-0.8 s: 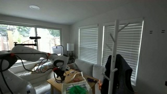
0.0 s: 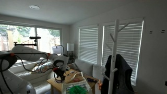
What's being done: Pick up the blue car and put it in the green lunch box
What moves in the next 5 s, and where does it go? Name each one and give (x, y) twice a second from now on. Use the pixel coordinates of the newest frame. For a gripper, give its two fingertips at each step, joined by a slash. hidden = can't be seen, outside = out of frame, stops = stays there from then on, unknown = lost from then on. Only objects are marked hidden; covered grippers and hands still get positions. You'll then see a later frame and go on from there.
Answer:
gripper: (61, 82)/(58, 78) (66, 77)/(63, 74) (77, 74)/(74, 71) (83, 80)/(81, 76) (82, 80)/(82, 76) (85, 79)/(87, 75) (87, 79)/(89, 75) (88, 81)/(90, 77) (88, 81)/(89, 77) (88, 81)/(89, 77) (88, 82)/(89, 78)

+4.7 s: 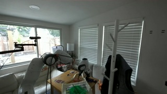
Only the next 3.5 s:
blue toy car: (90, 80) (90, 80) (89, 81) (85, 82) (81, 83) (75, 87) (75, 88) (77, 90)
gripper: (88, 82)/(89, 77) (89, 82)/(89, 79) (89, 81)/(89, 79) (90, 78)/(90, 76) (84, 83)/(85, 81) (73, 88)/(76, 86) (74, 88)/(76, 87) (74, 89)/(78, 87)

